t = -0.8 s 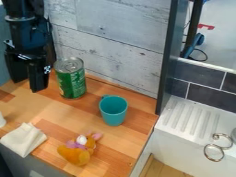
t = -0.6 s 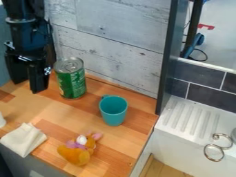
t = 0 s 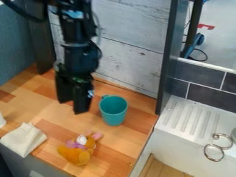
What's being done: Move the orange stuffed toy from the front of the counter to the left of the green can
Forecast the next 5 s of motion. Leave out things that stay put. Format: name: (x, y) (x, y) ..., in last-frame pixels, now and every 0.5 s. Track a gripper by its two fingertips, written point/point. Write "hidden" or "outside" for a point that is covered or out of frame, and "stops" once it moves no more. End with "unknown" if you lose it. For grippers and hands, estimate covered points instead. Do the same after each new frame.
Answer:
orange stuffed toy: (79, 150) (79, 150) (79, 150) (70, 153) (64, 153) (38, 118) (12, 84) (1, 73) (7, 75) (15, 85) (19, 89)
black robot gripper: (66, 102)/(81, 112) (72, 120)/(87, 132) (78, 132)/(92, 144) (74, 138)/(89, 152) (70, 140)/(83, 151) (44, 106)/(56, 117) (17, 73)/(29, 82) (2, 62)/(12, 69) (10, 63)/(21, 71) (16, 74)/(27, 81) (15, 80)/(31, 88)

